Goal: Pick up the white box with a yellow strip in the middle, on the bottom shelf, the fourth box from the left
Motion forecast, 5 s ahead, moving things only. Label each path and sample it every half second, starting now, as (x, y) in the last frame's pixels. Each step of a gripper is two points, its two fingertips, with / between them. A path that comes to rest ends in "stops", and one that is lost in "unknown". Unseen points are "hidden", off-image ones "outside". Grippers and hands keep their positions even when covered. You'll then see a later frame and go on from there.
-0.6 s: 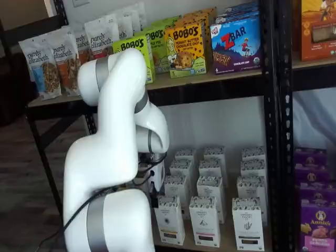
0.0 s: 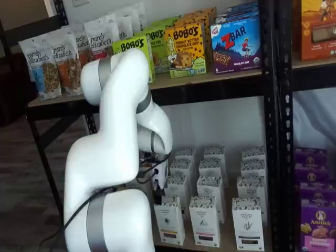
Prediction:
gripper: (158, 198)/(164, 183) (161, 199)/(166, 184) (165, 202)/(170, 186) (167, 202)/(172, 186) (167, 204)/(172, 189) (167, 207)/(172, 192) (168, 209)/(172, 194) (168, 209)/(172, 196) (167, 209)/(171, 197) (167, 207)/(170, 198) (165, 208)/(168, 198)

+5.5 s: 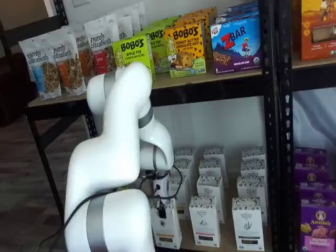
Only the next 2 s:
white box with yellow strip: (165, 223) (161, 226) (159, 228) (156, 230) (154, 232)
gripper: (162, 211)/(165, 201) (159, 214)/(162, 203) (155, 217)/(159, 206) (152, 219)/(156, 208) (149, 216)/(153, 204)

